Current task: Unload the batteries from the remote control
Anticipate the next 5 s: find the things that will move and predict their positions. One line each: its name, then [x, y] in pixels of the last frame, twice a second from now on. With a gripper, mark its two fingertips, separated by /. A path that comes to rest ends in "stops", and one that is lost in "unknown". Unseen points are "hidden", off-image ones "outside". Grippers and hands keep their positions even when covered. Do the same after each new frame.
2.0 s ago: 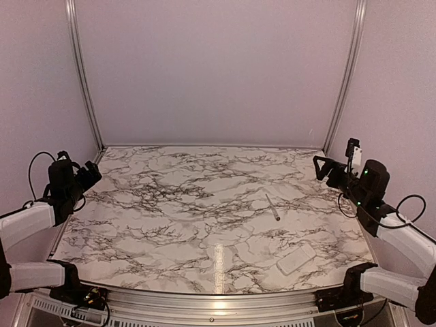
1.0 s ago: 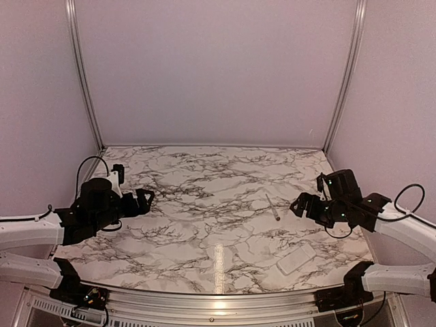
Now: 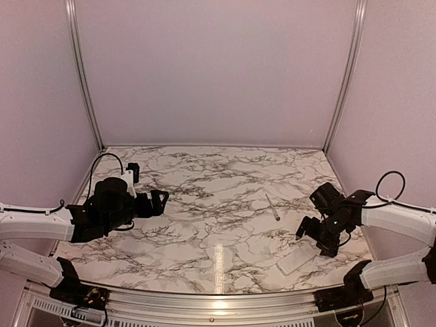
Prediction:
white remote control: [296, 259] [296, 259] [296, 259] [297, 260] [297, 260] [286, 251] [272, 235] [250, 216] [220, 204] [202, 197] [194, 196]
white battery cover: [308, 251] [308, 251] [308, 251] [307, 250] [306, 249] [296, 241] [283, 226] [262, 209] [231, 197] [213, 190] [205, 190]
robot's left gripper: [144, 196]/[168, 194] [145, 197]/[169, 195] [145, 196]/[169, 195] [145, 195]/[169, 194] [145, 196]/[169, 195] [148, 196]/[171, 195] [154, 197]/[176, 197] [160, 194]/[180, 196] [170, 194]/[184, 198] [175, 200]/[188, 204] [179, 201]/[188, 204]
robot's right gripper: [297, 238]/[320, 252] [296, 239]/[318, 252] [296, 243]/[315, 254] [298, 245]/[312, 253] [298, 244]/[312, 251] [288, 234]/[301, 242] [276, 217]/[287, 227] [255, 200]/[263, 213] [225, 186]/[231, 199] [211, 180]/[216, 195] [198, 182]/[204, 196]

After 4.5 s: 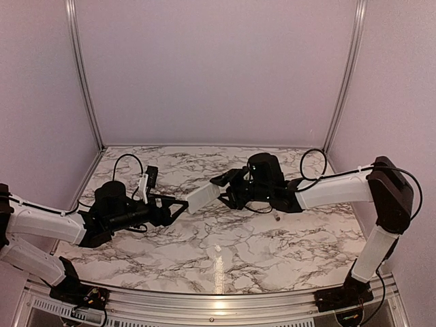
white remote control: [203, 197] [195, 196] [186, 196] [183, 196] [180, 195] [173, 192] [169, 194] [176, 197] [192, 206] [195, 208] [196, 210]
white battery cover: [214, 190] [206, 190] [198, 190] [194, 189] [192, 188] [186, 185] [182, 187] [189, 191] [206, 202] [211, 204] [211, 206]
robot's left gripper: [175, 200]/[188, 204] [178, 201]/[188, 205] [180, 201]/[187, 203] [179, 201]/[182, 202] [178, 199]/[181, 200] [171, 195]/[174, 196] [167, 201]/[170, 202] [175, 203]/[177, 203] [189, 212]/[191, 212] [194, 214]/[195, 213] [194, 214]/[195, 213]
robot's right gripper: [211, 181]/[217, 195] [199, 182]/[205, 196] [192, 183]/[198, 197] [190, 182]/[197, 196] [189, 180]/[197, 194] [192, 173]/[209, 187] [210, 178]/[229, 181] [221, 188]/[238, 185] [219, 203]/[233, 196] [213, 212]/[225, 207] [208, 207]/[221, 204]

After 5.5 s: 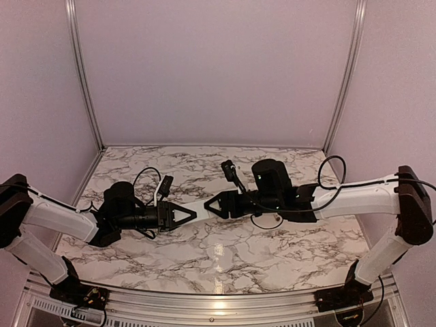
robot's right gripper: [205, 206]/[215, 204] [205, 206]/[212, 204] [206, 204]/[212, 204] [206, 204]/[211, 204] [206, 205]/[212, 205] [208, 208]/[213, 207] [211, 211]/[214, 211] [207, 217]/[214, 212] [207, 215]/[214, 212] [209, 213]/[214, 212] [215, 217]/[218, 214]

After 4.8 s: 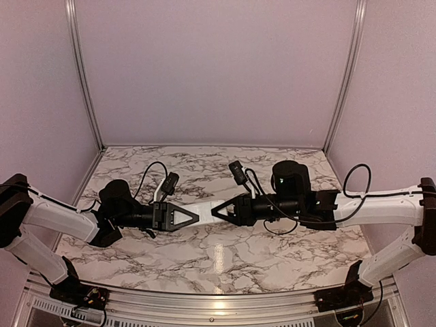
robot's right gripper: [212, 213]/[216, 211] [219, 218]/[221, 216] [222, 217]/[229, 212] [212, 216]/[229, 209] [209, 211]/[225, 206] [210, 210]/[226, 205] [212, 210]/[226, 206] [209, 211]/[217, 208] [212, 209]/[217, 208] [212, 209]/[214, 209] [211, 211]/[212, 210]

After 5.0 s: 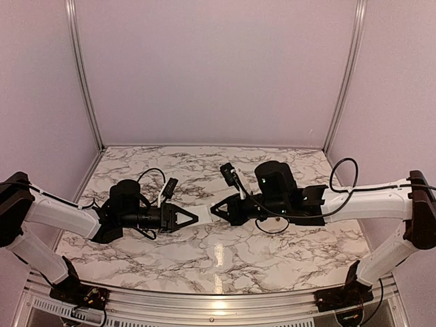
white remote control: [198, 215] [198, 214] [197, 209] [196, 208] [195, 207] [201, 212] [208, 222] [210, 227] stops
white battery cover: [217, 212] [225, 203] [245, 203] [244, 215] [244, 222] stops
robot's left gripper: [196, 220]/[198, 219] [197, 219]/[198, 218] [195, 215]/[196, 214] [194, 213]/[195, 212] [192, 213]/[194, 212] [196, 217]/[198, 216] [208, 226]/[210, 225] [211, 231]/[214, 230] [205, 229]/[214, 226] [191, 220]/[207, 217] [167, 209]/[190, 208]
robot's right gripper: [211, 211]/[212, 210] [218, 203]/[219, 203] [242, 201]/[243, 201] [245, 216]/[246, 215] [235, 221]/[247, 217] [249, 211]/[265, 206] [255, 212]/[276, 207] [253, 212]/[275, 207] [253, 213]/[274, 208] [253, 213]/[274, 208] [262, 215]/[283, 211]

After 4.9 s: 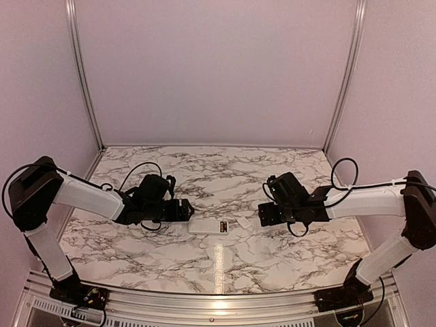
thin clear-handled screwdriver: hidden [273, 208] [273, 208] [272, 206] [257, 192] [234, 196] [206, 212] [196, 214] [197, 216] [197, 219] [198, 220]
robot's left gripper: [171, 212]/[193, 210] [151, 199]/[175, 198] [150, 199]/[174, 198] [146, 199]/[170, 197] [145, 194]/[165, 192] [164, 193]/[173, 197] [172, 198]/[176, 202] [173, 198]/[176, 202] [180, 205]/[182, 207] [187, 210]/[188, 212] [191, 211]/[191, 212]
robot's right gripper: [260, 214]/[282, 210] [270, 219]/[284, 217] [272, 215]/[276, 214] [271, 213]/[274, 212] [260, 201]/[263, 200] [246, 209]/[248, 208] [220, 229]/[221, 226] [216, 225]/[218, 222] [211, 228]/[213, 225] [206, 230]/[208, 227] [206, 231]/[208, 227]

